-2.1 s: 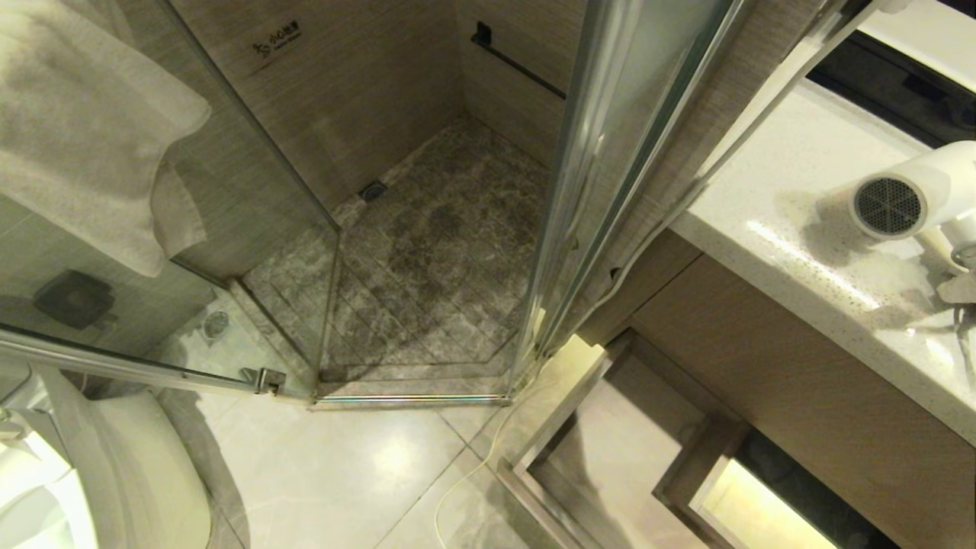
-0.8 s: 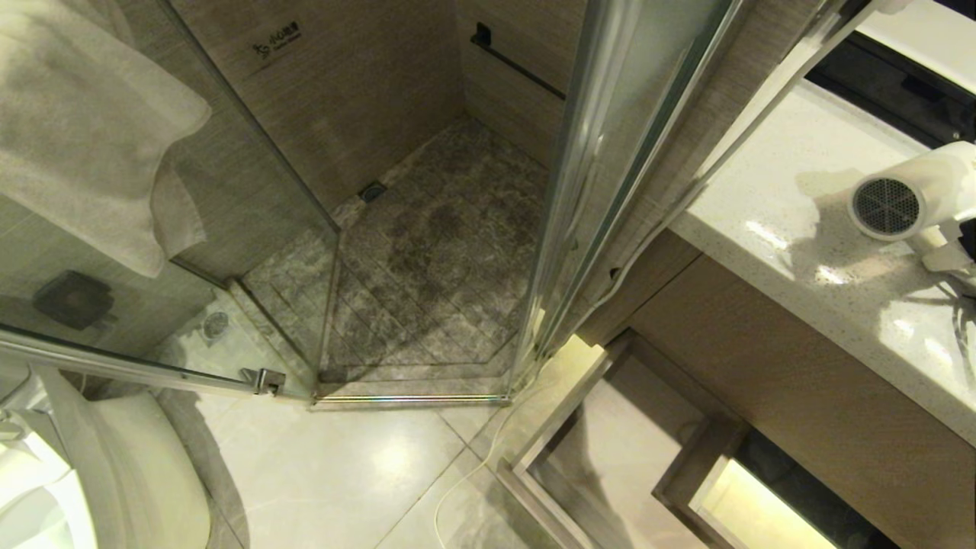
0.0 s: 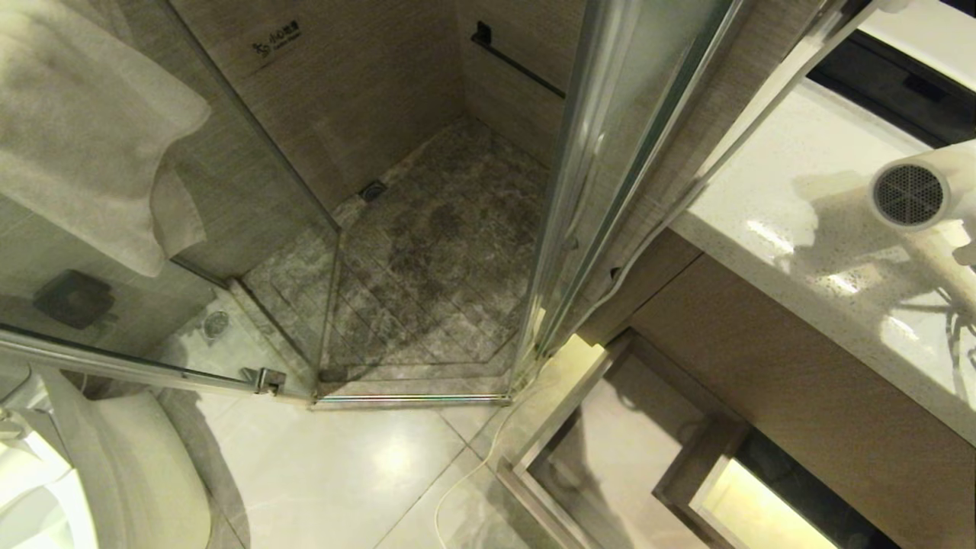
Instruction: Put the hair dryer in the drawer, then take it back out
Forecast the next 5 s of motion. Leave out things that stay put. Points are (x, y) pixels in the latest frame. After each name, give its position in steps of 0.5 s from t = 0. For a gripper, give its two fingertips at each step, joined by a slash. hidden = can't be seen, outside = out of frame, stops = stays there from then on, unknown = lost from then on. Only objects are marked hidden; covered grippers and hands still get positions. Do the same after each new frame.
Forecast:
wooden drawer: (656, 476) (656, 476) (656, 476) (663, 467) (679, 456) (693, 440) (705, 423) (709, 411) (711, 406) (714, 402) (720, 400)
robot's right gripper: (969, 262)/outside outside outside outside outside outside stops

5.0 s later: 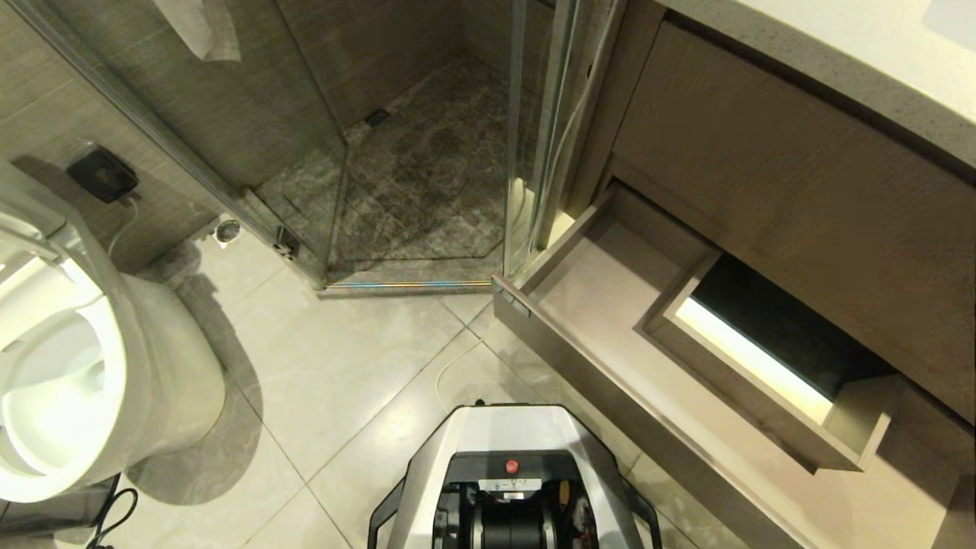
wooden drawer: (720, 400) (726, 401) (729, 409) (732, 418) (735, 424) (738, 427) (738, 427) (730, 424) (684, 406) (629, 386) (571, 371)

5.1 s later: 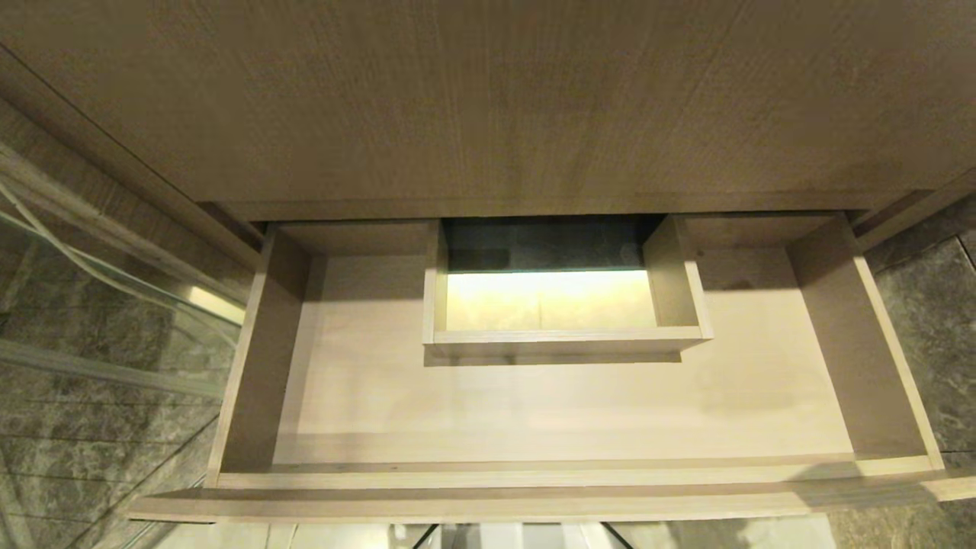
white hair dryer: hidden hidden (924, 310) (868, 364) (798, 335) (780, 307) stops
robot's right gripper: outside outside (965, 384)/outside (849, 370)/(888, 364) (791, 342)/(822, 338) (775, 310)/(804, 306) (769, 301)/(814, 296) (794, 272)/(859, 266) (968, 302)/(972, 302) outside outside

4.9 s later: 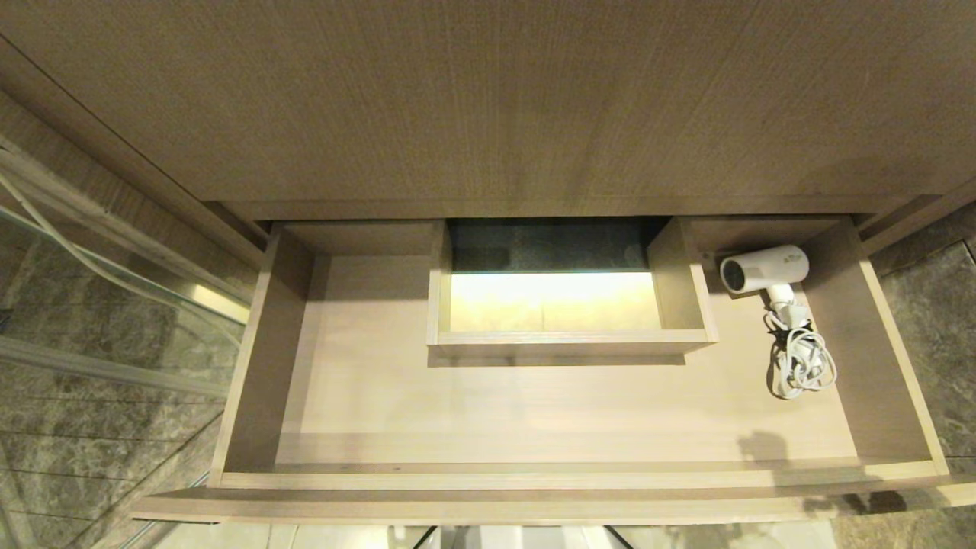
white hair dryer: (778, 303) (778, 303) (778, 303) (778, 303) (778, 303) (768, 272) (754, 229) hidden hidden hidden hidden
wooden drawer: (567, 371) (567, 371) (567, 371) (567, 371) (567, 371) (564, 335) (560, 285) (558, 244) (558, 236) stops
robot's right gripper: outside outside outside outside (940, 532)/(942, 532) (930, 494)/(933, 493) (893, 348)/(895, 348) (918, 334)/(921, 334) (942, 361)/(945, 361) (926, 396)/(929, 396) (942, 474)/(944, 473)

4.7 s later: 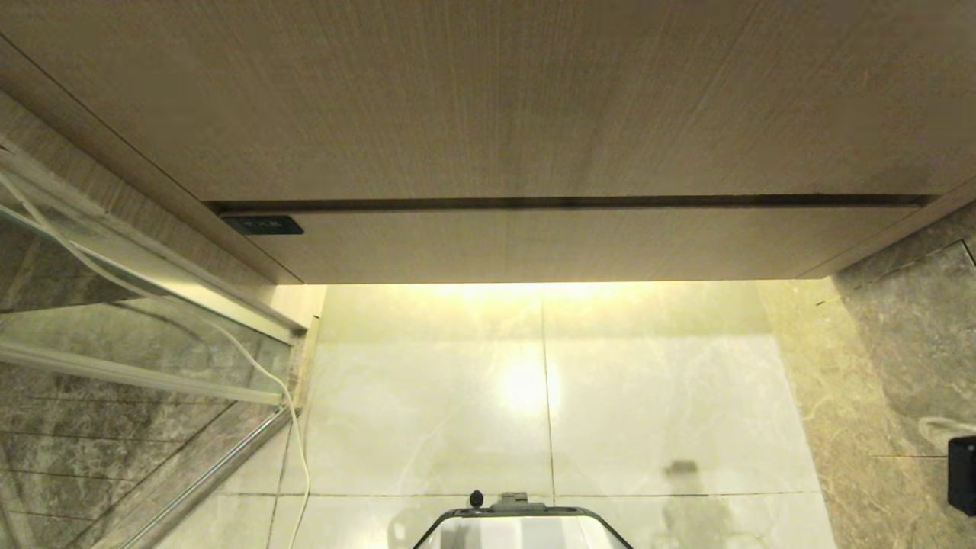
robot's right gripper: (929, 433)/(932, 433) (962, 510)/(965, 510) outside outside outside outside outside outside outside outside outside

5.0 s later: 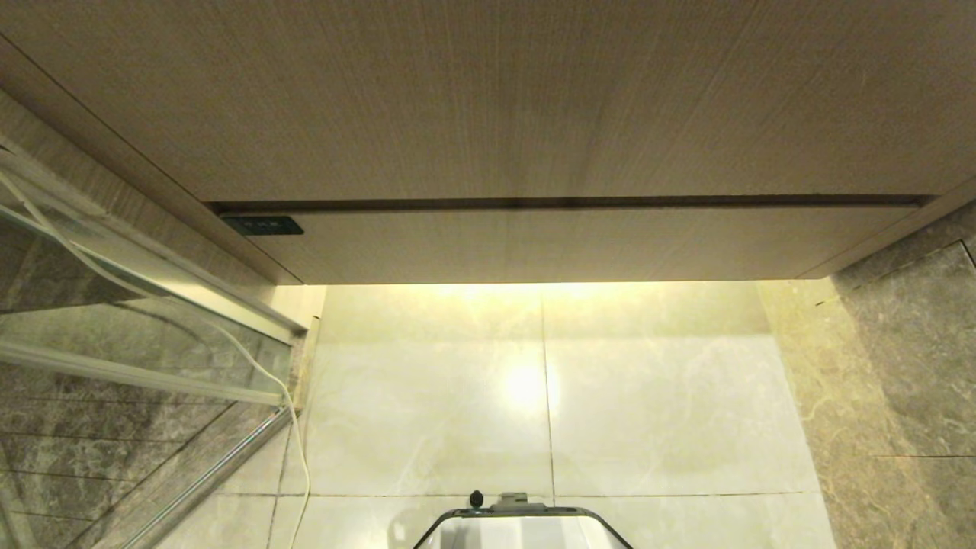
robot's right gripper: outside outside outside (858, 483)/(855, 441) (769, 463)/(785, 385) (667, 370)/(699, 293) (639, 323)/(680, 247) (645, 323)/(680, 247) (652, 317)/(683, 241) (650, 309)/(681, 235) (642, 296)/(673, 225)

